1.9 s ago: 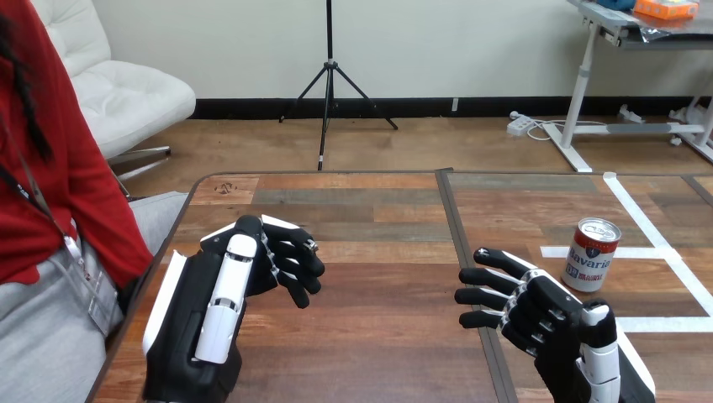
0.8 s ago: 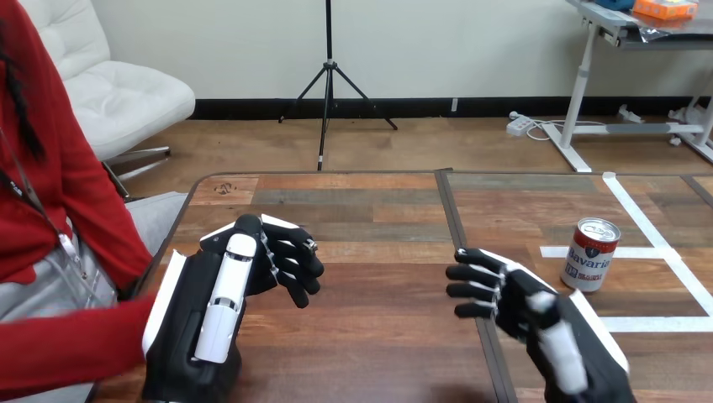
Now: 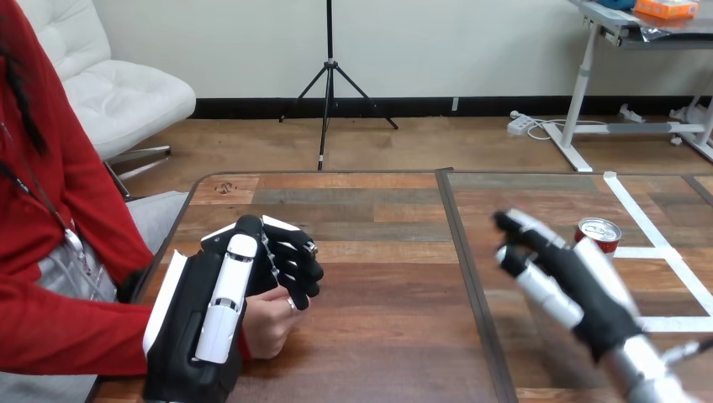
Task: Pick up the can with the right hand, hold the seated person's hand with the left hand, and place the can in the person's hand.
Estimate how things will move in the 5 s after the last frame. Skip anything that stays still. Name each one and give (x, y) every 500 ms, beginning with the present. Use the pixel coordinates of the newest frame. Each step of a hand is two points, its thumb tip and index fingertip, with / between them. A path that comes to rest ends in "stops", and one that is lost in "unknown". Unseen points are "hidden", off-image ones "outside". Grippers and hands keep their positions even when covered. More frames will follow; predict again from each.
right robot hand: (500, 255)/(497, 216) (516, 223)/(539, 178) (531, 191)/(580, 140) (542, 173)/(600, 120) (556, 165)/(615, 108) (568, 176)/(622, 119) (568, 204)/(623, 163) (565, 222)/(615, 181) (563, 226)/(612, 187) (560, 232)/(607, 193) (555, 238)/(599, 198)

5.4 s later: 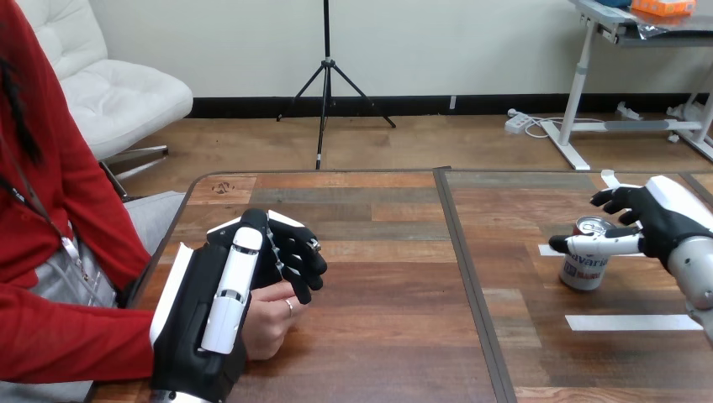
red and white Bavaria can: (589, 254) (587, 255) (585, 256) (581, 260) (581, 262) (582, 264) (582, 264) (580, 267) (579, 269) (576, 270) (572, 269)
left robot hand: (256, 213)/(320, 247) (256, 213)/(320, 248) (256, 213)/(320, 248) (253, 212)/(315, 247) (246, 210)/(308, 246) stops
right robot hand: (550, 242)/(592, 201) (549, 254)/(582, 210) (548, 267)/(572, 218) (551, 272)/(569, 224) (554, 267)/(568, 227) (555, 262)/(568, 228) (554, 260)/(568, 227) (551, 262)/(567, 229) (548, 265)/(566, 231) (544, 266)/(563, 231) (541, 265)/(559, 230)

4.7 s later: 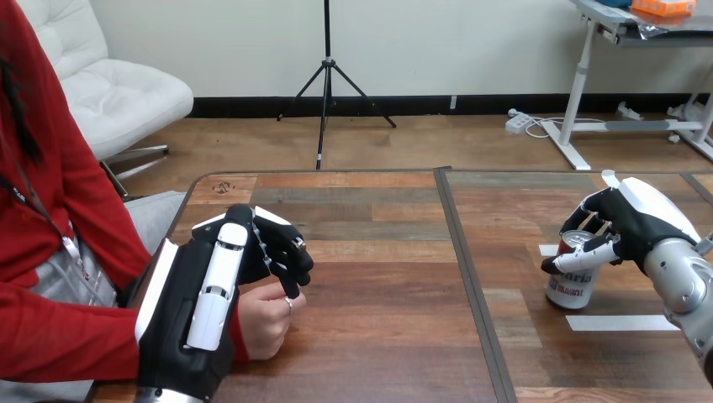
red and white Bavaria can: (574, 271) (572, 268) (564, 262) (559, 240) (558, 228) (554, 222) (550, 219) (546, 216) (543, 212) stops
left robot hand: (241, 207)/(304, 245) (246, 206)/(305, 243) (258, 208)/(299, 237) (303, 249)/(282, 225) (301, 303)/(278, 223) (292, 336)/(285, 241) (279, 345)/(279, 252) (265, 350)/(269, 260) (251, 353)/(255, 265) (244, 354)/(245, 266) (240, 354)/(242, 265)
right robot hand: (543, 266)/(561, 230) (540, 265)/(557, 229) (533, 258)/(549, 224) (529, 239)/(543, 201) (527, 229)/(540, 191) (522, 224)/(535, 186) (519, 220)/(531, 182) (517, 217)/(528, 179) (514, 213)/(525, 174) stops
person's hand: (303, 279)/(305, 298) (309, 276)/(305, 298) (309, 276)/(305, 298) (311, 277)/(306, 299) (319, 283)/(311, 303) (329, 289)/(318, 307) (331, 291)/(320, 309) (331, 291)/(321, 309) (331, 292)/(322, 310) (333, 294)/(324, 313) (336, 296)/(325, 315)

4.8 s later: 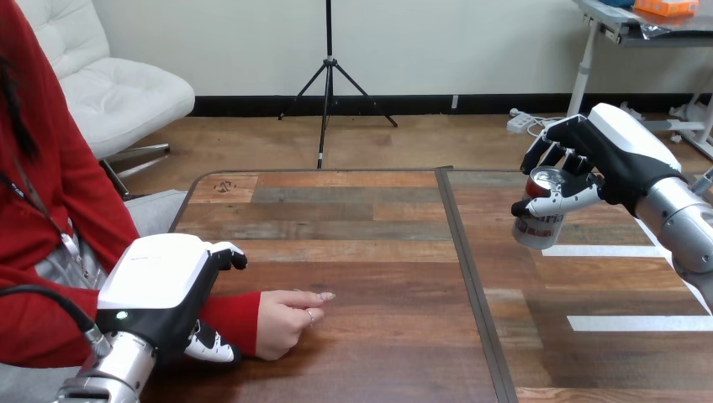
red and white Bavaria can: (540, 208) (538, 206) (536, 202) (534, 197) (533, 194) (533, 193) (534, 190) (532, 186) (523, 178) (501, 175) (473, 176)
left robot hand: (239, 355)/(242, 266) (241, 353)/(242, 264) (239, 358)/(243, 272) (237, 362)/(244, 280) (236, 364)/(245, 285) (236, 362)/(244, 284) (240, 356)/(241, 283) (246, 351)/(241, 282) (252, 348)/(243, 281) (256, 338)/(245, 274) (261, 327)/(246, 265)
right robot hand: (511, 209)/(522, 171) (508, 208)/(519, 170) (506, 204)/(517, 165) (504, 200)/(515, 160) (503, 196)/(514, 156) (503, 194)/(515, 154) (504, 191)/(517, 152) (502, 188)/(514, 148) (494, 181)/(505, 140) (471, 179)/(483, 138) (445, 179)/(457, 139)
person's hand: (334, 295)/(324, 314) (338, 298)/(325, 316) (341, 302)/(328, 319) (344, 306)/(331, 322) (347, 309)/(334, 324) (349, 310)/(336, 326) (349, 311)/(336, 326) (349, 308)/(336, 324) (350, 303)/(337, 319) (351, 288)/(343, 307) (353, 269)/(353, 293)

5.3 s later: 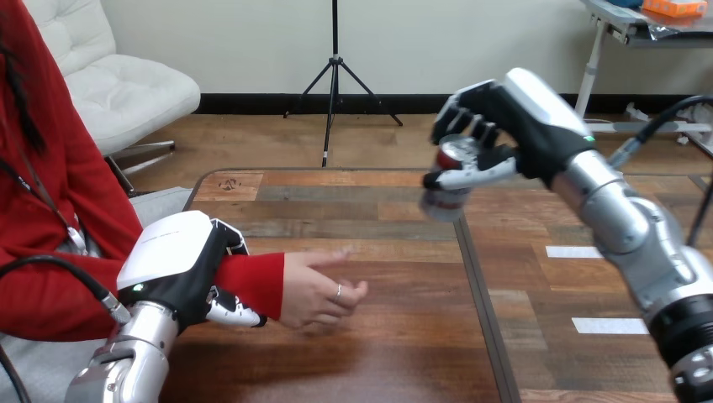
red and white Bavaria can: (450, 179) (425, 186) (406, 194) (390, 199) (380, 204) (373, 209) (371, 210) (371, 210) (371, 210) (371, 211) (373, 205)
left robot hand: (265, 321)/(247, 258) (273, 315)/(252, 252) (282, 306)/(262, 246) (291, 299)/(269, 240) (297, 296)/(273, 237) (299, 296)/(275, 237) (300, 296)/(275, 237) (301, 295)/(275, 236) (300, 294)/(274, 235) (300, 294)/(275, 233) (318, 283)/(292, 217)
right robot hand: (423, 180)/(435, 141) (398, 188)/(408, 149) (378, 197)/(387, 158) (362, 203)/(371, 164) (351, 209)/(360, 171) (344, 215)/(352, 177) (341, 217)/(349, 179) (341, 217)/(349, 179) (341, 216)/(349, 179) (342, 217)/(348, 179) (339, 213)/(345, 173)
person's hand: (353, 249)/(367, 287) (346, 228)/(386, 279) (349, 216)/(401, 268) (353, 207)/(406, 255) (356, 206)/(405, 243) (356, 213)/(403, 243) (355, 217)/(399, 243) (355, 217)/(397, 243) (355, 217)/(397, 243) (355, 217)/(397, 243) (356, 214)/(398, 236)

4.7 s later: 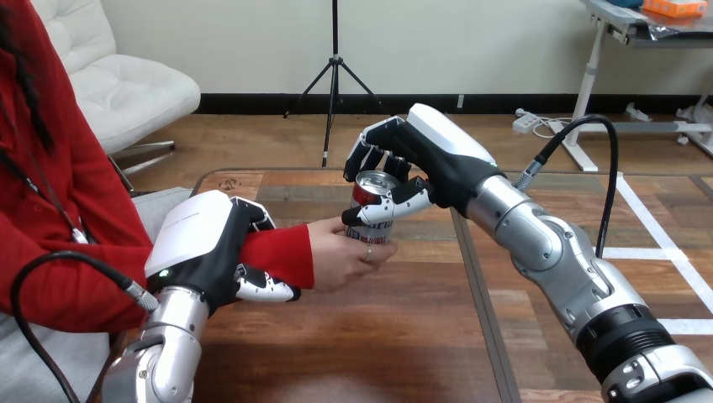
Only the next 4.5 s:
red and white Bavaria can: (371, 212) (375, 202) (375, 201) (358, 210) (319, 232) (270, 245) (260, 244) stops
left robot hand: (301, 294)/(275, 233) (327, 278)/(300, 209) (370, 229)/(349, 153) (406, 195)/(389, 112) (425, 198)/(405, 107) (416, 165)/(400, 94) (378, 147)/(391, 102) (348, 163)/(379, 159) (265, 212)/(330, 205) (227, 205)/(299, 208)
right robot hand: (342, 217)/(348, 178) (337, 212)/(344, 171) (347, 197)/(341, 160) (350, 179)/(340, 151) (340, 159)/(343, 143) (357, 157)/(350, 144) (395, 171)/(371, 133) (457, 202)/(405, 153) (533, 234)/(465, 203) (548, 298)/(474, 258)
person's hand: (355, 217)/(398, 244) (356, 212)/(399, 233) (354, 213)/(397, 230) (337, 221)/(379, 240) (299, 240)/(338, 263) (254, 255)/(299, 268) (245, 257)/(291, 267) stops

